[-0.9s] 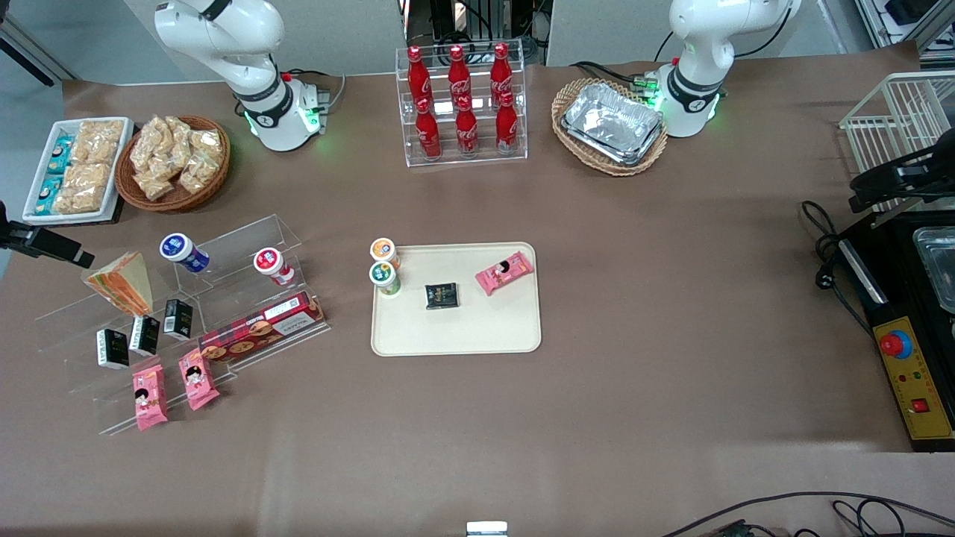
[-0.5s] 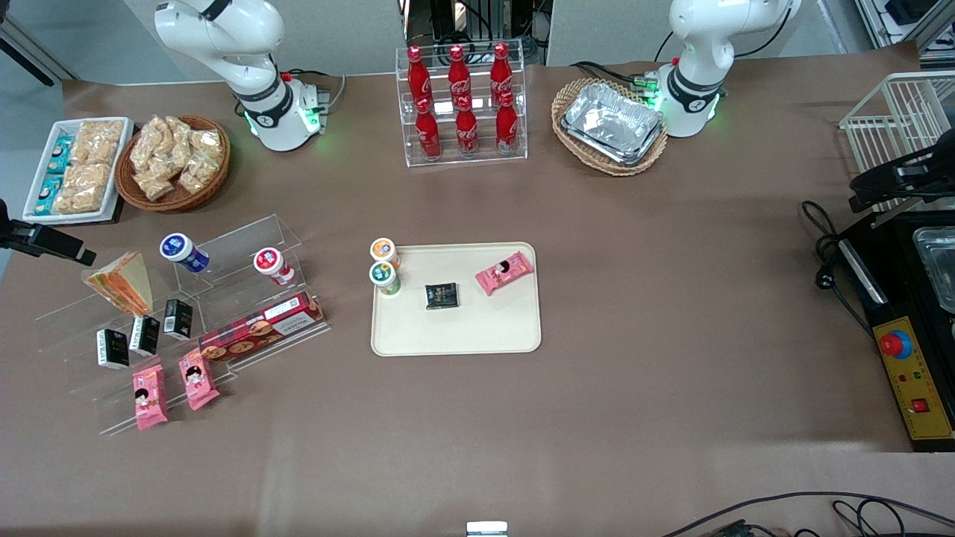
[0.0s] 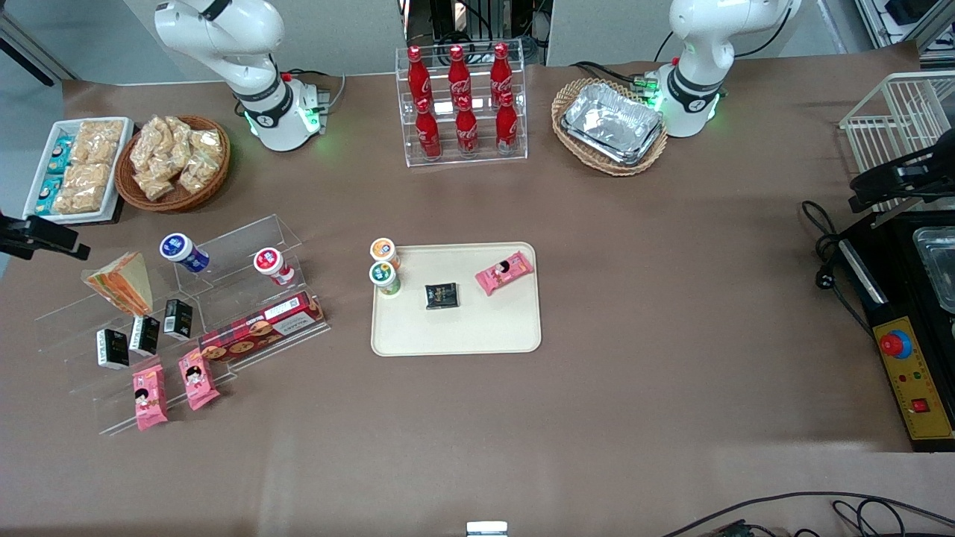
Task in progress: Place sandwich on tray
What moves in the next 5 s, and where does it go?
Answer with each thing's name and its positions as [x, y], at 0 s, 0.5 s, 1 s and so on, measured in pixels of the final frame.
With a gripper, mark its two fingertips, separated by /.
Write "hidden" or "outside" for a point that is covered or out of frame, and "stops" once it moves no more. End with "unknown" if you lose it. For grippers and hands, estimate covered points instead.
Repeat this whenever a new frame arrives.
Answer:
triangular wrapped sandwich: [124, 282] [124, 282] [124, 282] [124, 282] [124, 282] [124, 282] [122, 283] [115, 279] [80, 260] [77, 248] [172, 256]
gripper: [39, 253]/[89, 254] [14, 262]/[67, 254] [47, 275]/[96, 262] [71, 282]/[117, 267] [76, 284]/[123, 269] [85, 285]/[130, 271] [98, 283]/[125, 275] [105, 281]/[114, 279] [51, 249]/[60, 247] [57, 238]/[66, 239] [152, 251]/[159, 255]

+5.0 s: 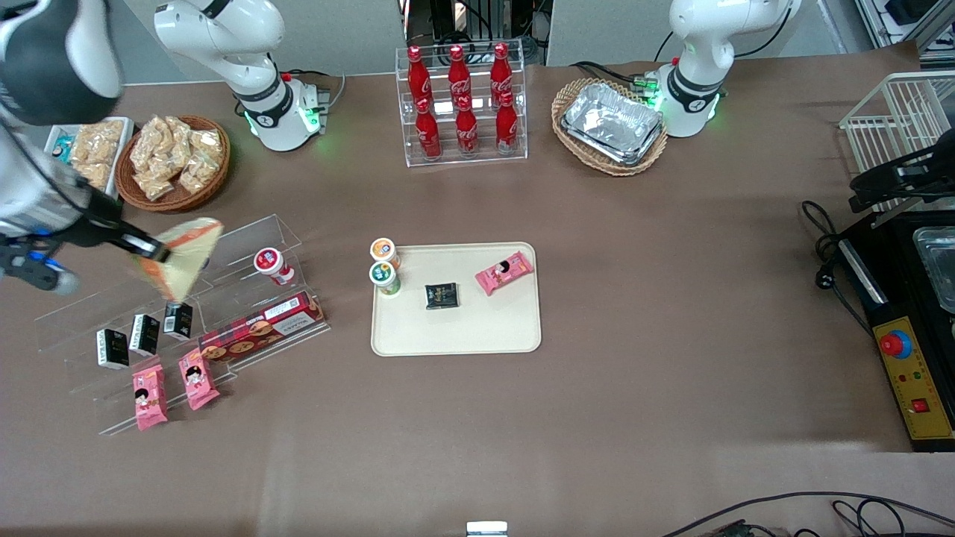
triangular wrapped sandwich: [179, 257] [281, 249] [350, 270] [401, 301] [440, 325] stops
gripper: [160, 252]/[167, 256] [256, 245]/[261, 251] [328, 265]/[331, 273] [403, 297]/[404, 305] [429, 319]/[430, 326] [435, 322]/[435, 329] [435, 322]/[437, 331] [430, 316]/[435, 350] [370, 304]/[382, 348] [280, 309]/[309, 347] [199, 318]/[239, 346]

